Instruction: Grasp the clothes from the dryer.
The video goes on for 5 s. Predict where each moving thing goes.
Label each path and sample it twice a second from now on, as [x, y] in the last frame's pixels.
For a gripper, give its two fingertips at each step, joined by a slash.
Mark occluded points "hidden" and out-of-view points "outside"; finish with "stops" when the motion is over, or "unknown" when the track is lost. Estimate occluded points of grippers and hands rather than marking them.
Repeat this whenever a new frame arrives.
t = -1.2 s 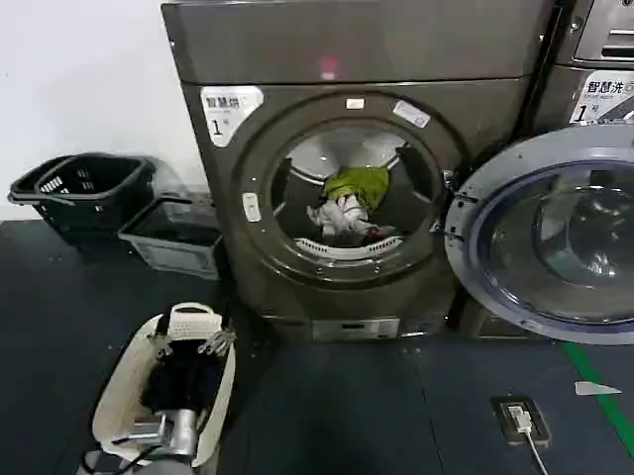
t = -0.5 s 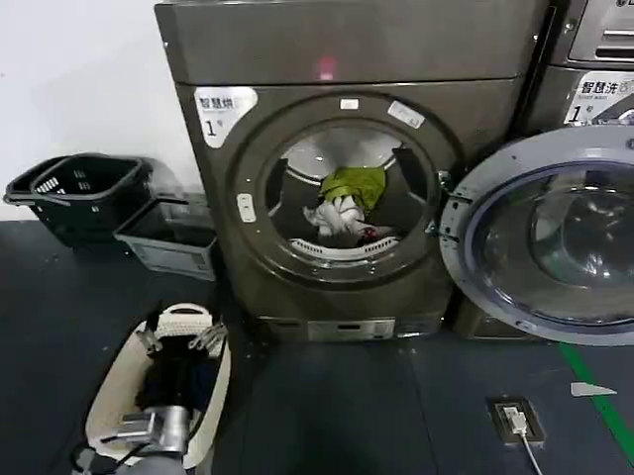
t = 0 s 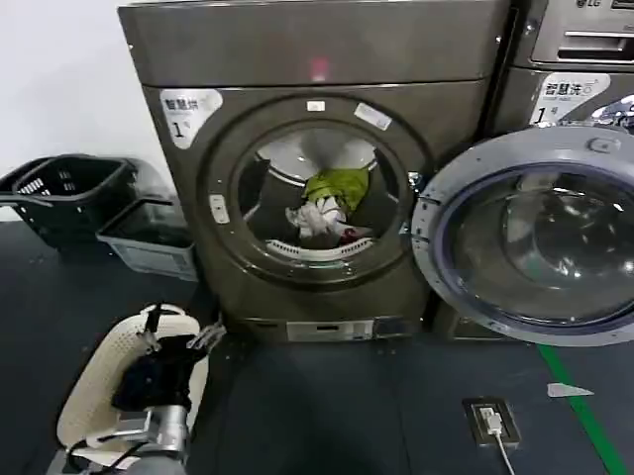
white garment with red print: [324, 223] [307, 223] [290, 223] [279, 224] [275, 226] [275, 234] [274, 245] [277, 255] stops
robot's left gripper: [172, 295]/[215, 291] [174, 293]/[218, 290] [177, 293]/[221, 291] [179, 288]/[222, 286] [189, 281]/[231, 281] [205, 283]/[245, 284] [204, 276]/[244, 277] [204, 273]/[245, 274] [217, 257]/[254, 257] [239, 209]/[271, 210] [269, 184]/[296, 191]

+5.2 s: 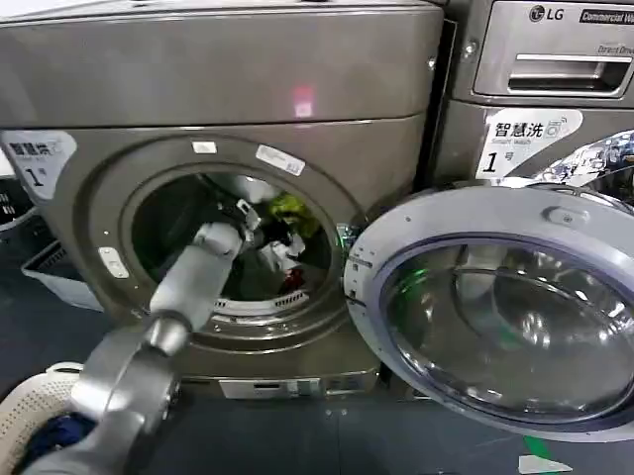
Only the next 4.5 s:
white garment with red print: [278, 259] [279, 259] [281, 260] [281, 261] [282, 260] [283, 259] [281, 242] [274, 233] stops
robot's left gripper: [294, 189]/[317, 203] [296, 239]/[303, 264] [273, 256]/[276, 281] [271, 265]/[274, 290] [271, 284]/[271, 284] [283, 270]/[283, 270] [295, 216]/[295, 216] [264, 179]/[264, 179] [252, 175]/[252, 175] [257, 179]/[257, 179]

